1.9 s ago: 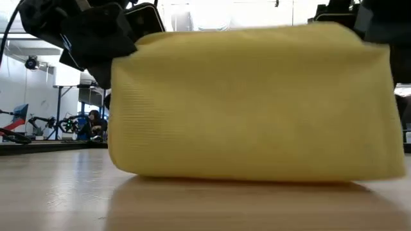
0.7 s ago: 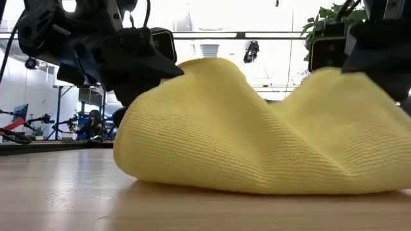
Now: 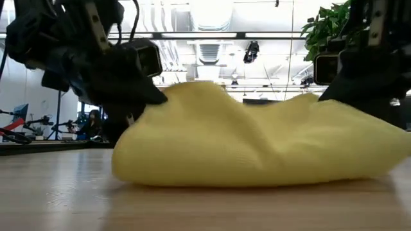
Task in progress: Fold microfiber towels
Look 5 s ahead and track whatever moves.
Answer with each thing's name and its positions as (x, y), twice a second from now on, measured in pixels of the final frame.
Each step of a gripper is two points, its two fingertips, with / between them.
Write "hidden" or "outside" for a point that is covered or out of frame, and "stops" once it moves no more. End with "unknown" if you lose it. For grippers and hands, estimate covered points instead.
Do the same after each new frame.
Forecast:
yellow microfiber towel: (254, 142) (247, 146) (249, 151) (249, 153) (247, 154) (247, 154) (254, 157) (258, 158) (261, 158) (267, 158) (261, 163)
robot's left gripper: (166, 103)/(166, 103) (174, 121)/(174, 121) (170, 142)/(170, 142) (168, 147)/(168, 147) (169, 151)/(174, 141) (182, 138)/(191, 118) (189, 132)/(199, 111) (192, 129)/(201, 105) (192, 133)/(199, 117) (220, 148)/(222, 148) (193, 173)/(193, 173)
robot's right gripper: (322, 105)/(322, 106) (305, 127)/(305, 127) (309, 142)/(309, 142) (309, 150)/(309, 150) (308, 143)/(311, 149) (287, 105)/(285, 112) (292, 156)/(287, 156) (318, 148)/(313, 149) (326, 129)/(323, 132) (359, 157)/(357, 158) (329, 166)/(329, 165)

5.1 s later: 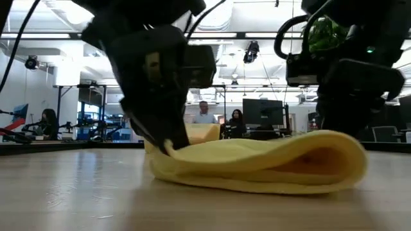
yellow microfiber towel: (259, 164) (246, 166) (248, 166) (261, 164) (263, 166) (263, 166) (263, 166) (262, 167) (260, 168) (259, 163) (265, 149)
robot's left gripper: (186, 175)/(186, 175) (187, 151)/(187, 151) (185, 159)/(185, 159) (186, 147)/(186, 147) (186, 139)/(188, 136) (184, 147)/(200, 131) (195, 149)/(214, 138) (186, 176)/(204, 171) (184, 178)/(203, 173) (195, 137)/(211, 129) (209, 118)/(218, 109)
robot's right gripper: (321, 164)/(321, 164) (300, 117)/(299, 119) (288, 149)/(288, 150) (270, 126)/(271, 129) (302, 142)/(311, 152) (294, 141)/(317, 166) (285, 145)/(307, 166) (274, 151)/(295, 169) (279, 155)/(285, 161) (264, 125)/(264, 125) (252, 93)/(252, 93)

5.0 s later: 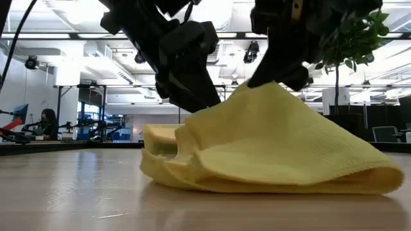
yellow microfiber towel: (265, 149) (267, 142) (264, 141) (261, 139) (248, 132) (212, 101) (193, 82) (193, 82) (187, 91) (187, 108) (187, 117)
robot's left gripper: (209, 118)/(218, 109) (214, 120)/(221, 102) (226, 109)/(230, 75) (219, 121)/(222, 102) (211, 114)/(211, 113) (183, 66)/(183, 66) (173, 31)/(173, 31) (183, 54)/(183, 54) (187, 73)/(187, 73) (183, 93)/(183, 93) (185, 103)/(185, 103)
robot's right gripper: (252, 93)/(252, 93) (247, 82)/(247, 82) (243, 80)/(243, 80) (244, 80)/(244, 80) (243, 79)/(243, 79) (218, 38)/(218, 38) (201, 19)/(201, 19) (209, 46)/(209, 46) (207, 72)/(207, 72) (208, 91)/(208, 91) (207, 103)/(207, 103)

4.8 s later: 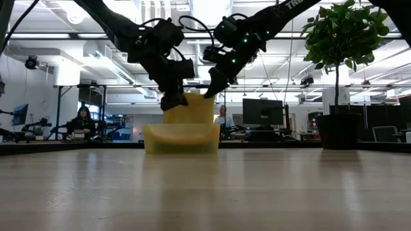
yellow microfiber towel: (188, 116) (185, 119) (183, 121) (174, 123) (166, 124) (165, 124) (165, 124) (165, 124) (172, 121) (167, 119) (168, 121)
translucent yellow plastic bin: (182, 139) (182, 139) (182, 139) (178, 139) (174, 139) stops
robot's left gripper: (183, 102)/(183, 102) (180, 113)/(180, 113) (178, 123)/(178, 123) (173, 128)/(173, 128) (161, 109)/(163, 111) (166, 87)/(171, 87) (167, 89)/(173, 88) (179, 116)/(181, 115) (191, 114)/(191, 114) (178, 105)/(178, 105) (184, 108)/(185, 107)
robot's right gripper: (208, 98)/(208, 98) (203, 105)/(203, 105) (202, 108)/(202, 108) (206, 114)/(206, 115) (204, 97)/(206, 100) (198, 106)/(198, 106) (198, 122)/(198, 122) (220, 77)/(220, 77) (254, 79)/(254, 79) (258, 84)/(258, 84) (255, 81)/(255, 81)

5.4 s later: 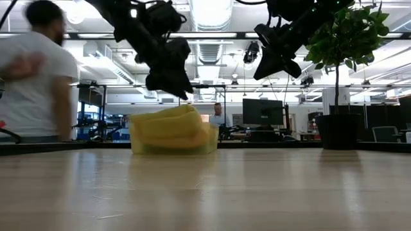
yellow microfiber towel: (166, 121) (166, 122) (170, 121) (174, 121) (179, 121) (178, 124) (179, 124) (179, 124) (179, 124) (179, 124) (174, 113)
orange microfiber towel: (175, 139) (175, 139) (176, 139) (177, 139) (179, 139) (179, 139) (179, 139) (179, 139) (179, 139) (179, 139) (180, 129)
robot's left gripper: (186, 97)/(191, 91) (186, 111)/(186, 111) (186, 125)/(186, 125) (192, 119)/(192, 119) (190, 100)/(190, 100) (195, 123)/(195, 123) (178, 99)/(178, 99) (150, 104)/(150, 104) (146, 94)/(146, 94) (148, 99)/(148, 99) (149, 98)/(149, 98)
robot's right gripper: (254, 79)/(254, 79) (254, 79)/(254, 79) (254, 78)/(254, 78) (254, 78)/(254, 78) (228, 85)/(228, 85) (222, 81)/(222, 81) (222, 83)/(222, 83) (203, 108)/(208, 114) (201, 113)/(209, 119) (198, 124)/(205, 129) (187, 105)/(188, 105)

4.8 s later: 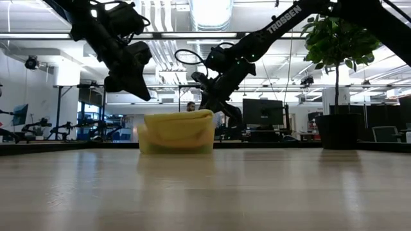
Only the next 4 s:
yellow microfiber towel: (179, 123) (168, 99) (174, 107) (178, 121) (177, 127) (176, 129) stops
orange microfiber towel: (179, 138) (183, 116) (181, 123) (181, 134) (179, 138) stops
robot's left gripper: (148, 99)/(148, 99) (149, 98)/(149, 98) (148, 91)/(148, 91) (148, 91)/(148, 91) (156, 87)/(156, 87) (172, 124)/(172, 124) (171, 112)/(171, 112) (169, 111)/(169, 111) (157, 119)/(157, 119)
robot's right gripper: (196, 119)/(196, 119) (177, 79)/(177, 79) (176, 76)/(176, 76) (188, 114)/(188, 114) (193, 119)/(195, 121) (197, 106)/(205, 110) (200, 126)/(201, 126) (199, 120)/(199, 120) (211, 113)/(211, 113)

